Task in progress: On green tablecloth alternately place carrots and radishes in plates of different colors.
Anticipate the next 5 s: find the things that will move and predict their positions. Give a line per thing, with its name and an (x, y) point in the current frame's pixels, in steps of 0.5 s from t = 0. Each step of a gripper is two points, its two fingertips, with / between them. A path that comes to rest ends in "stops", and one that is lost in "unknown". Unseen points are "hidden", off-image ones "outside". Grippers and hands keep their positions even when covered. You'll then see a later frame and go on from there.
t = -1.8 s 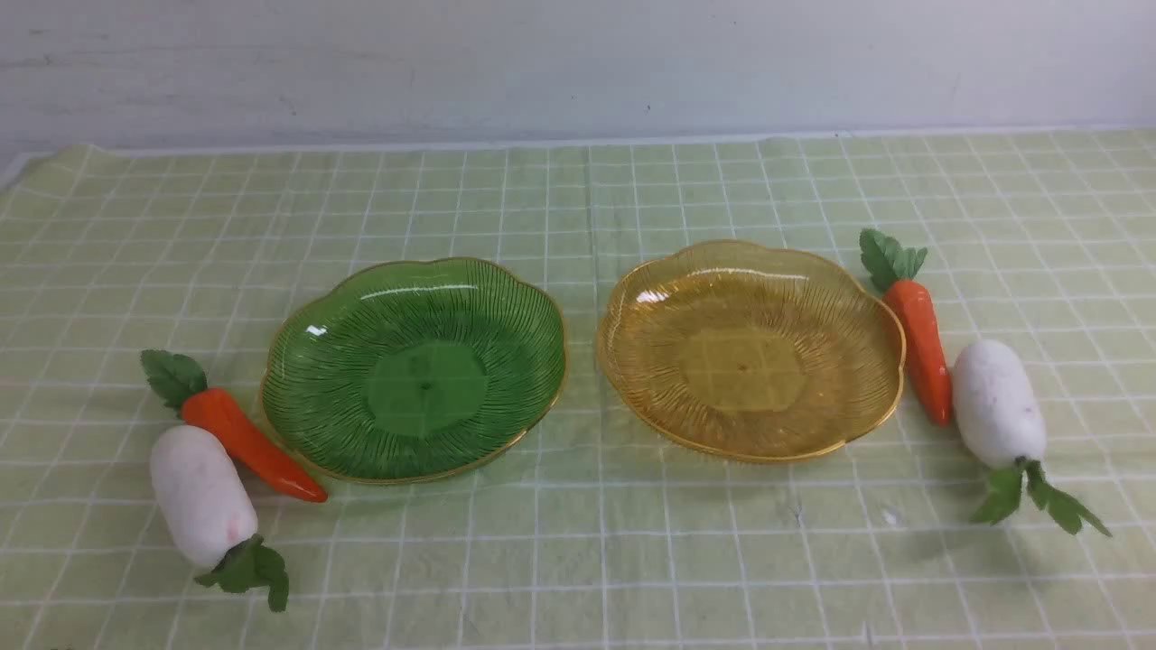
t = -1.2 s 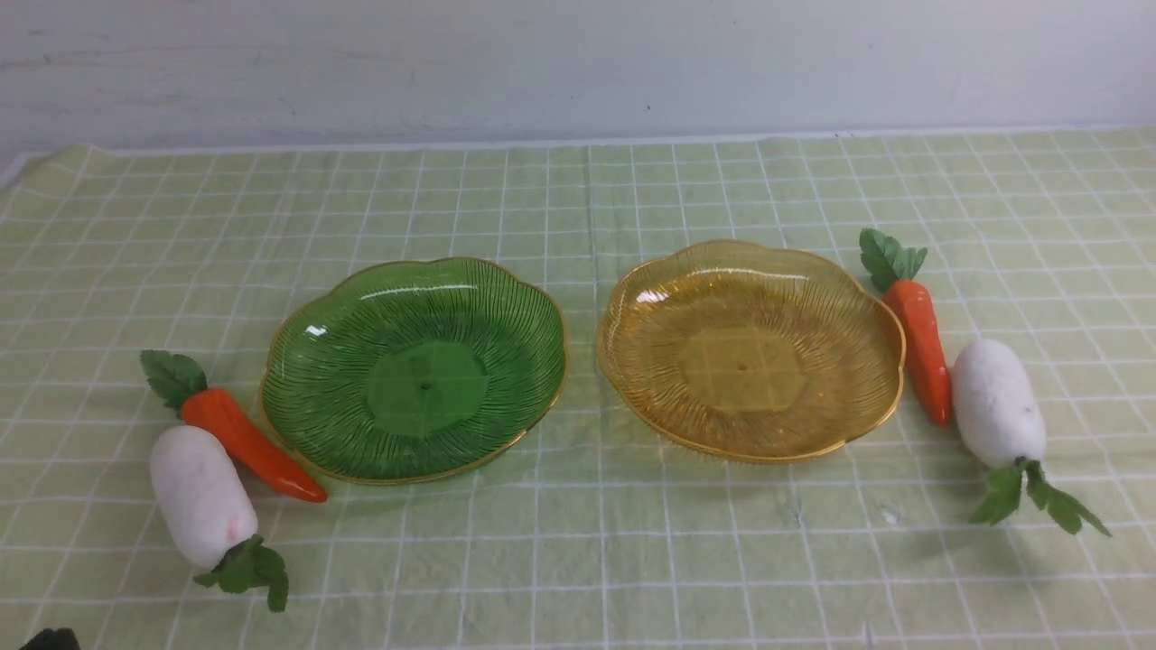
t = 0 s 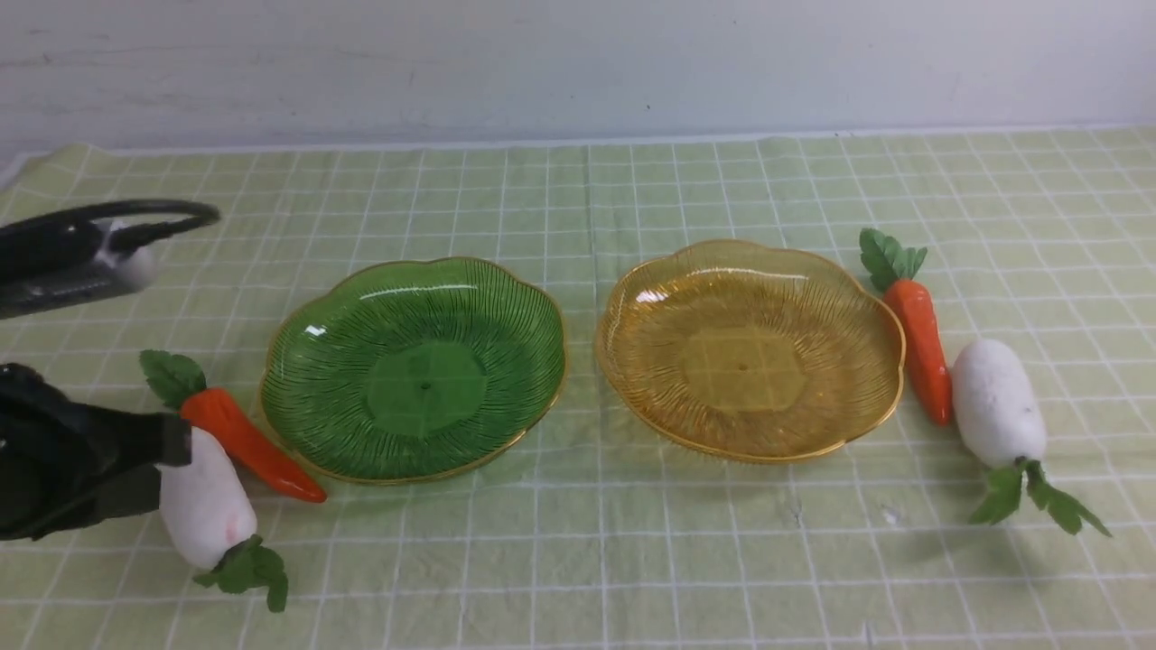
white radish with leaves: (213, 511) (210, 521) (206, 532) (241, 490) (334, 371) (406, 314) (446, 348) (451, 354) (431, 348) (415, 343) (421, 345)
white radish with leaves: (1010, 428) (1010, 428) (1010, 428) (1010, 428) (1010, 428) (1029, 415) (1077, 383) (638, 315) (546, 363) (493, 408) (493, 405)
robot's left gripper: (135, 489)/(135, 489) (179, 442)/(190, 439) (158, 511)/(253, 489) (154, 526)/(226, 510) (278, 317)/(344, 308) (381, 326)/(443, 321) (346, 272)/(365, 272) (158, 293)/(158, 293) (191, 371)/(191, 371) (173, 373)/(189, 369) (127, 418)/(213, 381)
robot's right gripper: outside outside (1131, 460)/(1131, 460) (1097, 450)/(1097, 450) (1062, 334)/(1079, 336) (959, 380)/(1042, 383) (1022, 366)/(1095, 367) (595, 268)/(653, 271) (486, 317)/(537, 337) (489, 297)/(551, 326) (837, 116)/(842, 115)

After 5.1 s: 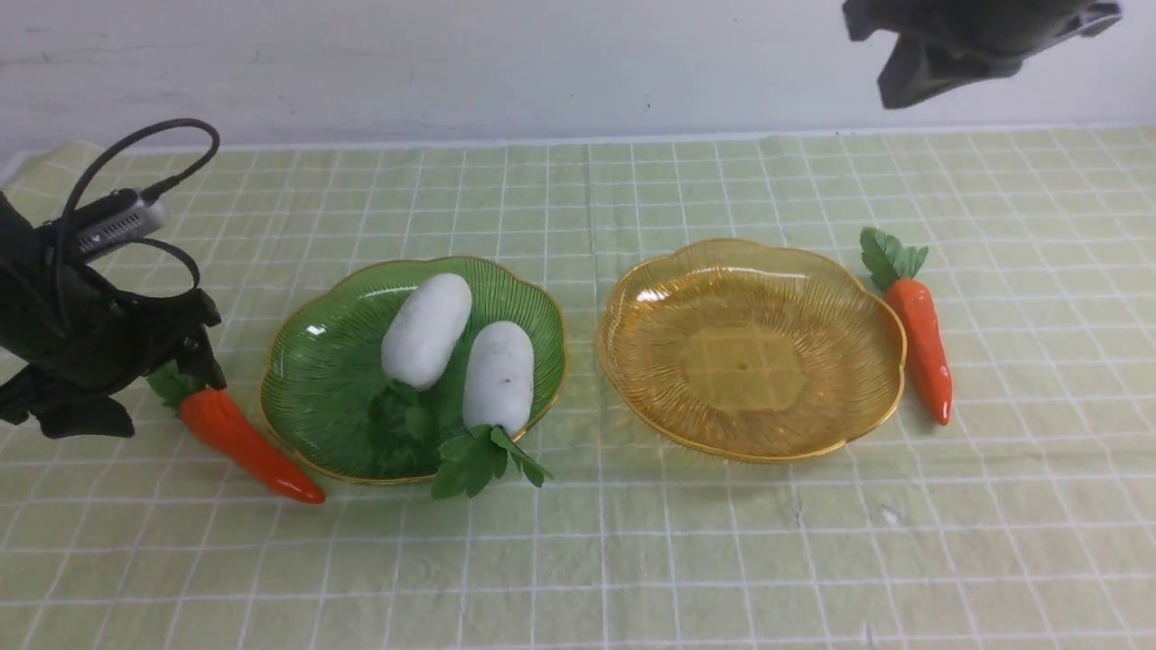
orange carrot with leaves: (229, 426) (156, 392) (444, 322) (684, 305) (722, 341) (737, 346) (732, 349) (727, 352) stops
orange carrot with leaves: (912, 321) (912, 321) (912, 321) (912, 321) (912, 321) (952, 250) (919, 241) (819, 306) (766, 341) stops
robot's left gripper: (135, 420)/(216, 380) (154, 423)/(197, 407) (410, 141)/(452, 128) (673, 277)/(711, 270) (641, 292)/(701, 283) (587, 256)/(589, 256) (404, 238)/(404, 238) (269, 304)/(269, 304) (183, 413)/(183, 413) (159, 478)/(159, 478) (4, 573)/(4, 573)
robot's right gripper: (890, 93)/(891, 93) (1014, 31)/(1014, 31) (1083, 111)/(1093, 112) (945, 292)/(1003, 297) (910, 341)/(967, 345) (936, 357)/(963, 358) (835, 267)/(862, 268) (826, 253)/(900, 247) outside outside outside

